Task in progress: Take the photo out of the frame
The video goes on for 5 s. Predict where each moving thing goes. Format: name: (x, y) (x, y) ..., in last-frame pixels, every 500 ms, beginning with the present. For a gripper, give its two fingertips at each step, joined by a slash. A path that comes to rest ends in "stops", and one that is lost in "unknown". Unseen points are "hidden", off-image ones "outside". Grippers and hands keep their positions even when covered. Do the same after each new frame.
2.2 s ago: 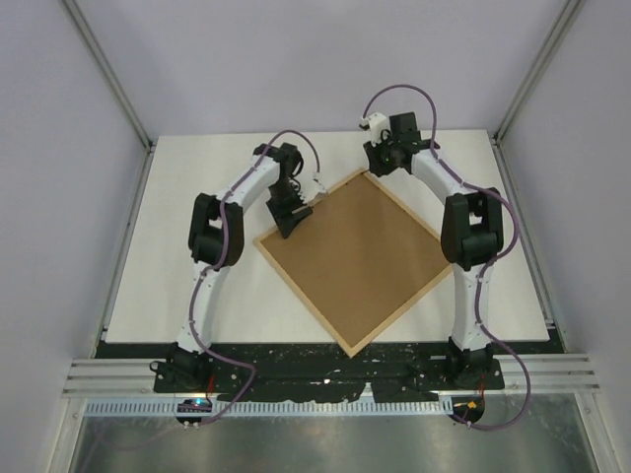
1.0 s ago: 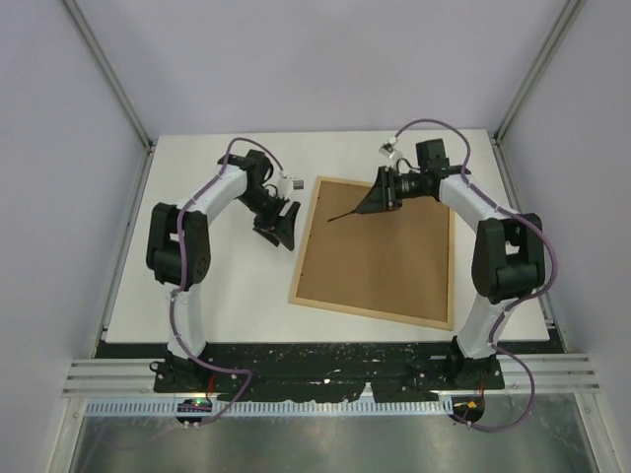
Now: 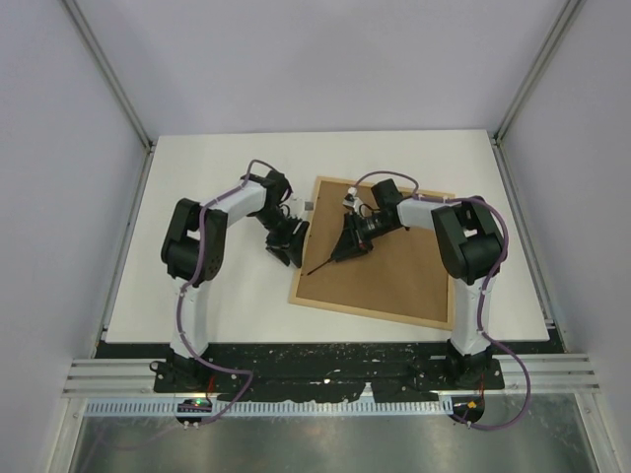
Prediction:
red-handled screwdriver: (333, 259) (330, 258) (327, 257) (327, 256) (330, 258) (328, 257) (326, 259) (322, 262) (305, 252) (327, 256) (353, 260)
robot's left gripper: (290, 264)/(301, 266) (294, 267)/(300, 267) (296, 267)/(299, 267) (297, 267)/(299, 267) (297, 267)/(299, 267) (297, 267)/(299, 267) (297, 267)/(298, 267) (292, 272)/(292, 272) (290, 275)/(290, 275) (281, 271)/(290, 272) (283, 273)/(296, 278)
robot's right gripper: (332, 258)/(335, 260) (328, 259)/(331, 261) (326, 254)/(329, 256) (326, 254)/(329, 255) (329, 256)/(331, 258) (327, 255)/(330, 257) (326, 256)/(329, 258) (320, 260)/(323, 262) (291, 249)/(297, 248) (332, 232)/(336, 233) (344, 255)/(348, 254)

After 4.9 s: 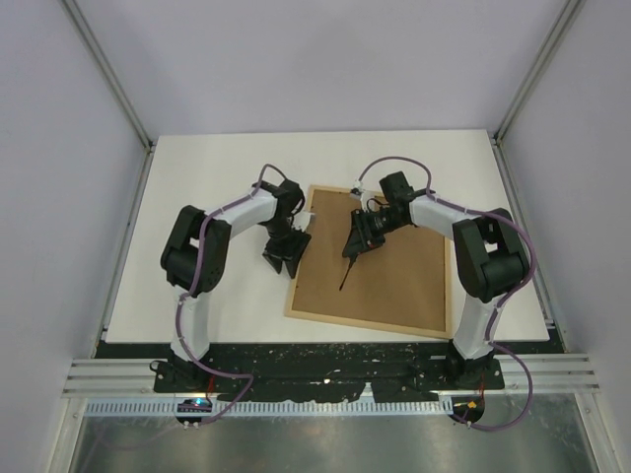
wooden picture frame: (374, 259) (375, 260) (375, 260) (376, 261) (378, 262) (378, 252) stops
red-handled screwdriver: (353, 260) (353, 260) (353, 260) (353, 261) (353, 262) (350, 248) (349, 241) stops
robot's left gripper: (282, 272)/(294, 277) (293, 275)/(305, 279) (293, 282)/(304, 287) (295, 287)/(305, 290) (297, 292)/(303, 293) (292, 266)/(297, 267) (291, 258)/(300, 261) (295, 261)/(301, 263) (294, 260)/(299, 262) (295, 260)/(298, 260) (296, 251)/(308, 253)
robot's right gripper: (344, 255)/(348, 255) (342, 255)/(347, 255) (342, 254)/(346, 254) (342, 254)/(347, 254) (342, 255)/(347, 255) (340, 240)/(345, 240) (339, 233)/(344, 233) stops

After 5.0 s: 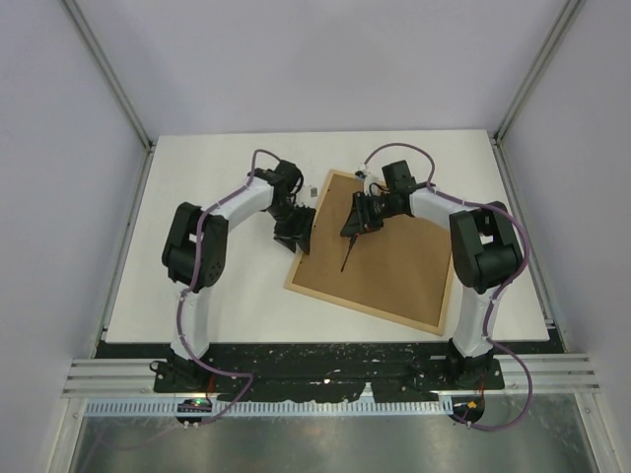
robot's left gripper: (296, 251)/(308, 252) (290, 262)/(304, 266) (294, 262)/(303, 265) (296, 263)/(301, 264) (295, 262)/(300, 263) (297, 263)/(301, 263) (301, 250)/(309, 249) (300, 263)/(313, 266) (295, 269)/(308, 273) (299, 271)/(308, 273) (305, 272)/(306, 272)

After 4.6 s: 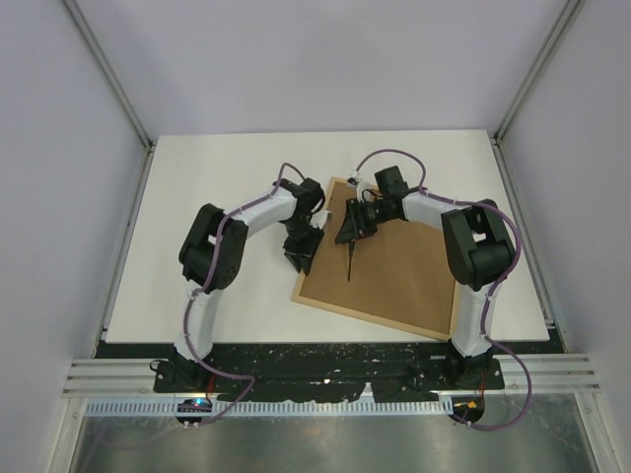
red-handled screwdriver: (351, 249) (350, 249) (352, 221) (355, 205) (357, 196) (360, 192) (354, 202) (347, 226) stops
robot's left gripper: (302, 271)/(307, 273) (305, 272)/(306, 272) (300, 252)/(303, 251) (324, 202)/(332, 202) (353, 211)/(357, 209) (360, 213)/(360, 213) (339, 229)/(339, 229) (337, 245)/(337, 245) (336, 244)/(336, 244) (337, 244)/(337, 244) (332, 240)/(337, 247)
robot's right gripper: (338, 242)/(342, 241) (337, 242)/(341, 241) (334, 215)/(338, 215) (341, 182)/(343, 183) (342, 177)/(343, 179) (349, 176)/(351, 178) (356, 202)/(358, 199) (346, 223)/(345, 218) (345, 230)/(344, 226) (343, 228)/(341, 225) (342, 232)/(341, 230)

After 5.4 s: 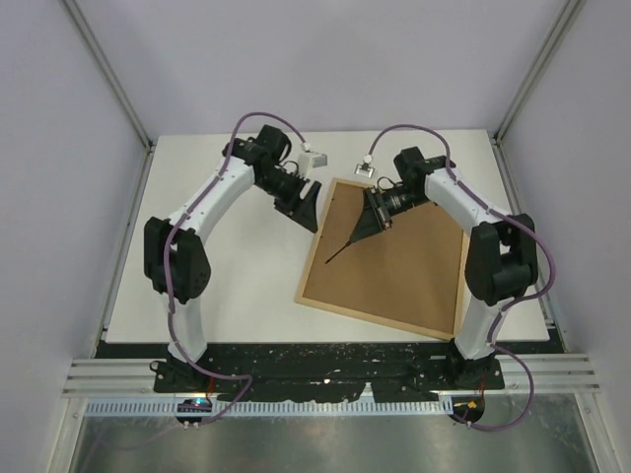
red-handled screwdriver: (353, 241) (356, 246) (357, 230) (353, 233) (351, 235) (350, 235) (350, 235) (349, 232) (351, 228) (360, 232) (368, 235)
robot's left gripper: (305, 223)/(317, 230) (291, 220)/(305, 221) (301, 234)/(312, 232) (310, 242)/(317, 241) (313, 245)/(319, 244) (314, 245)/(317, 245) (314, 245)/(317, 245) (315, 245)/(318, 245) (315, 247)/(317, 246) (314, 254)/(319, 253) (314, 233)/(328, 234)
robot's right gripper: (351, 240)/(352, 239) (352, 245)/(356, 245) (356, 229)/(359, 229) (352, 232)/(355, 232) (350, 234)/(353, 234) (350, 234)/(352, 234) (350, 233)/(352, 234) (349, 231)/(351, 232) (337, 213)/(340, 213) (316, 214)/(320, 213) (352, 218)/(355, 217)

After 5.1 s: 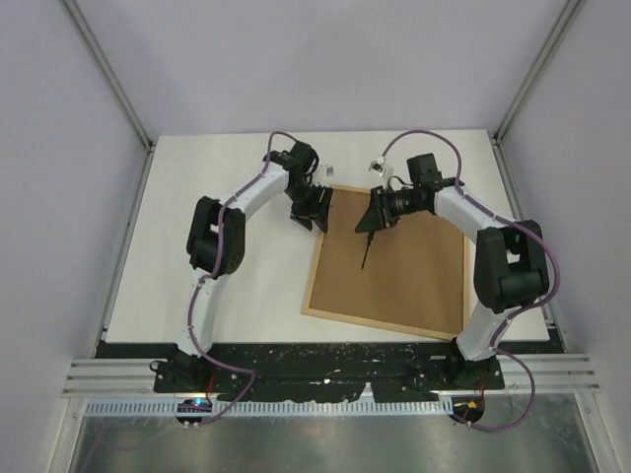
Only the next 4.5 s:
red-handled screwdriver: (371, 236) (372, 252) (373, 252) (371, 243) (367, 217) (363, 192) (358, 182) (352, 186) stops
robot's left gripper: (313, 230)/(327, 232) (318, 243)/(331, 246) (318, 244)/(326, 246) (317, 246)/(322, 247) (316, 244)/(317, 244) (313, 201)/(323, 201) (318, 225)/(327, 225) (316, 230)/(322, 231) (318, 234)/(326, 235) (319, 235)/(327, 236)
robot's right gripper: (356, 231)/(359, 229) (358, 246)/(361, 244) (357, 246)/(360, 244) (357, 248)/(360, 246) (368, 213)/(370, 213) (361, 172)/(365, 173) (348, 171)/(350, 173) (342, 177)/(344, 178) (340, 181)/(342, 182) (344, 177)/(346, 178)

